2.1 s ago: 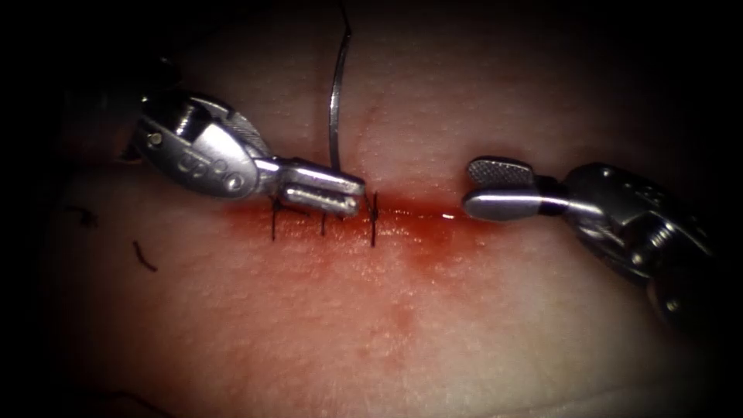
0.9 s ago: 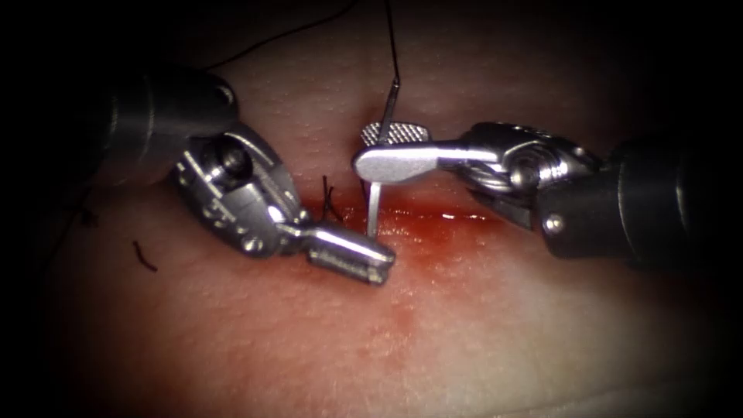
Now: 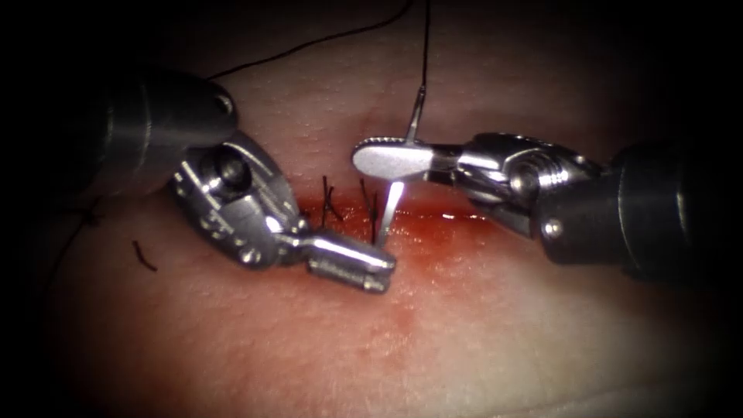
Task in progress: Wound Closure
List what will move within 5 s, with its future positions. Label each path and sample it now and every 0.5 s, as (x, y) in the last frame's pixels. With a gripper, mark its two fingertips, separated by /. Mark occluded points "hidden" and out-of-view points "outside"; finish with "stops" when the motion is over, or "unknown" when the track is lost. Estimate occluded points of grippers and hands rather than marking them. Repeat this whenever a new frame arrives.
curved suture needle: (399, 176) (424, 203) (452, 202) (461, 200) (441, 199) (423, 195) (403, 190) (400, 186) (401, 187) (430, 180) (466, 161)
black suture thread: (267, 58) (203, 70) (203, 90) (199, 98) (188, 86) (179, 79) (157, 91) (150, 93) (147, 98) (166, 111) (172, 122)
left gripper: (394, 265)/(385, 287) (398, 182)/(358, 337) (388, 186)/(396, 319) (393, 196)/(424, 298) (422, 217)/(438, 270) (441, 229)/(443, 244) (428, 226)/(430, 235) (429, 218)/(430, 226) (430, 217)/(432, 228) (387, 185)/(391, 288) (387, 196)/(387, 328)
right gripper: (355, 147)/(353, 158) (387, 149)/(384, 166) (421, 139)/(416, 160) (434, 132)/(428, 156) (416, 128)/(408, 155) (399, 123)/(390, 153) (394, 120)/(373, 189) (391, 109)/(366, 183) (384, 111)/(370, 146) (413, 110)/(402, 132) (449, 97)/(443, 117)

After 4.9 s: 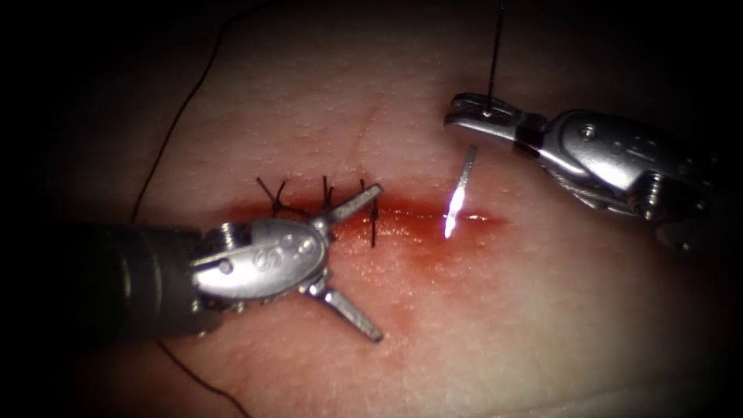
curved suture needle: (469, 165) (455, 145) (441, 138) (430, 139) (424, 141) (420, 143) (405, 168) (399, 202) (407, 219) (410, 225) (406, 234)
black suture thread: (174, 123) (163, 116) (155, 105) (157, 90) (163, 78) (167, 68) (171, 64) (174, 81) (178, 98) (183, 102) (187, 104)
left gripper: (381, 188)/(380, 338) (413, 228)/(414, 290) (422, 249)/(424, 282) (418, 259)/(421, 299) (417, 260)/(419, 305) (414, 254)/(417, 307) (402, 243)/(408, 326) (401, 284)/(404, 339) (398, 292)/(399, 327) (394, 277)/(395, 320) (395, 277)/(395, 321)
right gripper: (452, 100)/(446, 120) (437, 85)/(430, 107) (420, 85)/(414, 108) (407, 94)/(402, 117) (401, 100)/(396, 122) (398, 104)/(394, 126) (389, 127)/(385, 149) (385, 163)/(380, 184) (390, 183)/(384, 203) (394, 188)/(387, 209) (392, 199)/(384, 222)

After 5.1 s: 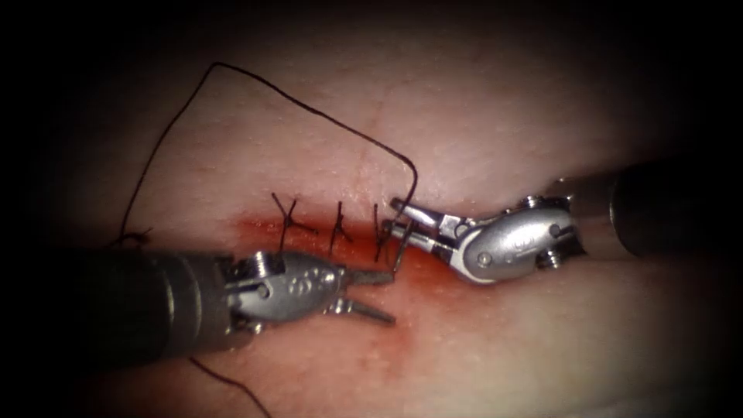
curved suture needle: (405, 236) (418, 210) (431, 185) (445, 159) (430, 158) (415, 157) (411, 182) (411, 192) (414, 192) (418, 197) (413, 218)
black suture thread: (188, 104) (193, 95) (199, 86) (204, 77) (197, 77) (190, 77) (186, 80) (163, 78) (168, 82) (184, 93) (185, 90)
left gripper: (395, 276)/(395, 322) (402, 272)/(402, 318) (409, 268)/(410, 314) (417, 264)/(418, 310) (417, 264)/(418, 312) (418, 265)/(418, 314) (414, 268)/(415, 317) (412, 267)/(414, 318) (412, 268)/(413, 319) (411, 268)/(413, 320) (409, 260)/(406, 320)
right gripper: (391, 202)/(383, 225) (396, 185)/(389, 208) (401, 168)/(395, 191) (405, 151)/(401, 174) (397, 133)/(392, 152) (388, 115)/(384, 130) (380, 145)/(376, 156) (374, 139)/(365, 163) (382, 130)/(374, 150) (394, 136)/(388, 148) (408, 151)/(399, 170)

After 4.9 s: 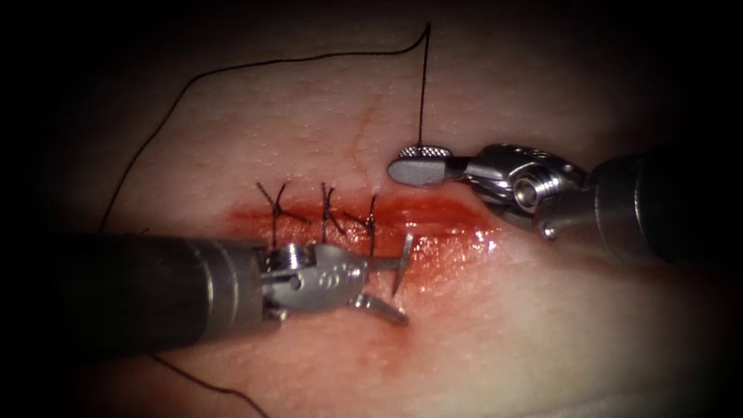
curved suture needle: (412, 218) (415, 215) (416, 214) (414, 212) (417, 244) (422, 283) (417, 225) (428, 103) (433, 117) (432, 164) (435, 179)
black suture thread: (186, 88) (184, 96) (183, 100) (174, 106) (160, 115) (152, 121) (173, 98) (250, 55) (276, 46) (265, 45) (266, 43)
left gripper: (409, 262)/(407, 323) (409, 250)/(399, 310) (423, 231)/(409, 291) (428, 232)/(420, 266) (429, 265)/(428, 282) (434, 296)/(435, 315) (427, 260)/(425, 283) (426, 139)/(426, 164) (421, 155)/(423, 179) (419, 209)/(420, 231) (420, 229)/(420, 251)
right gripper: (398, 153)/(388, 171) (447, 143)/(442, 167) (465, 153)/(460, 168) (465, 161)/(461, 172) (467, 167)/(463, 177) (468, 176)/(464, 184) (467, 183)/(463, 190) (466, 186)/(463, 195) (462, 187)/(458, 208) (445, 186)/(440, 210) (421, 185)/(418, 199)

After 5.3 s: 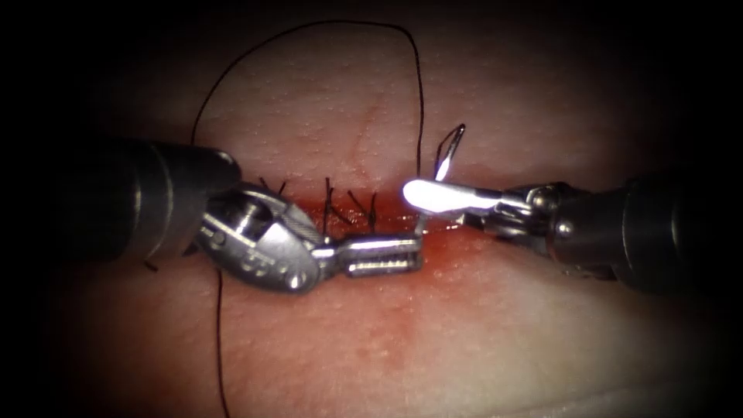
curved suture needle: (437, 188) (427, 207) (455, 200) (456, 213) (456, 218) (450, 196) (439, 180) (410, 188) (407, 184) (400, 199) (408, 200)
black suture thread: (267, 42) (267, 42) (269, 39) (268, 39) (265, 40) (253, 44) (240, 46) (222, 41) (225, 41) (244, 38) (254, 39)
left gripper: (420, 242)/(420, 264) (394, 175)/(410, 300) (394, 172)/(397, 318) (405, 205)/(405, 276) (412, 231)/(410, 242) (404, 228)/(401, 239) (396, 227)/(392, 237) (393, 227)/(388, 239) (392, 222)/(385, 237) (387, 202)/(380, 232) (376, 179)/(377, 236)
right gripper: (406, 185)/(404, 193) (410, 180)/(406, 186) (440, 160)/(437, 170) (442, 165)/(438, 177) (443, 163)/(438, 178) (442, 135)/(435, 151) (434, 115)/(426, 132) (407, 121)/(397, 140) (402, 120)/(392, 138) (394, 149)/(384, 168) (401, 156)/(391, 174)

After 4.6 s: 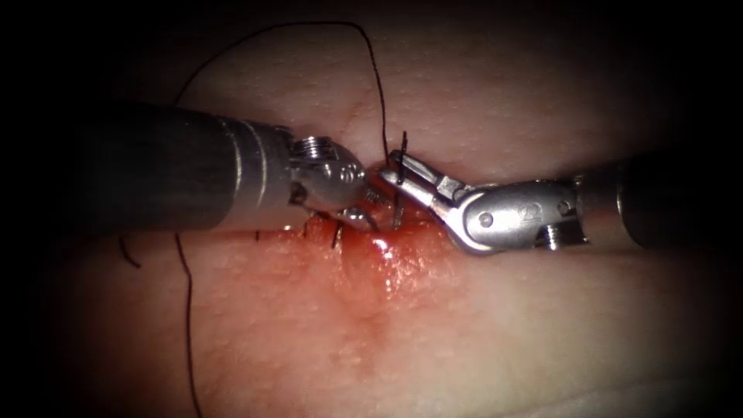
curved suture needle: (398, 202) (411, 200) (407, 195) (414, 193) (411, 189) (407, 186) (407, 189) (407, 193) (402, 198) stops
black suture thread: (248, 37) (255, 39) (244, 43) (246, 35) (245, 45) (244, 56) (252, 62) (255, 63) (253, 64) (262, 73) (271, 81)
left gripper: (387, 197)/(378, 231) (374, 174)/(376, 237) (397, 265)/(398, 301) (412, 291)/(413, 327) (410, 289)/(410, 323) (407, 286)/(407, 318) (407, 289)/(407, 321) (407, 292)/(406, 323) (405, 295)/(403, 326) (401, 291)/(398, 322) (396, 286)/(393, 319)
right gripper: (392, 154)/(382, 174) (403, 157)/(394, 174) (401, 136)/(390, 150) (406, 129)/(397, 144) (399, 127)/(391, 141) (391, 125)/(384, 138) (387, 136)/(381, 147) (384, 144)/(379, 156) (376, 150)/(373, 162) (378, 148)/(374, 164) (380, 146)/(375, 167)

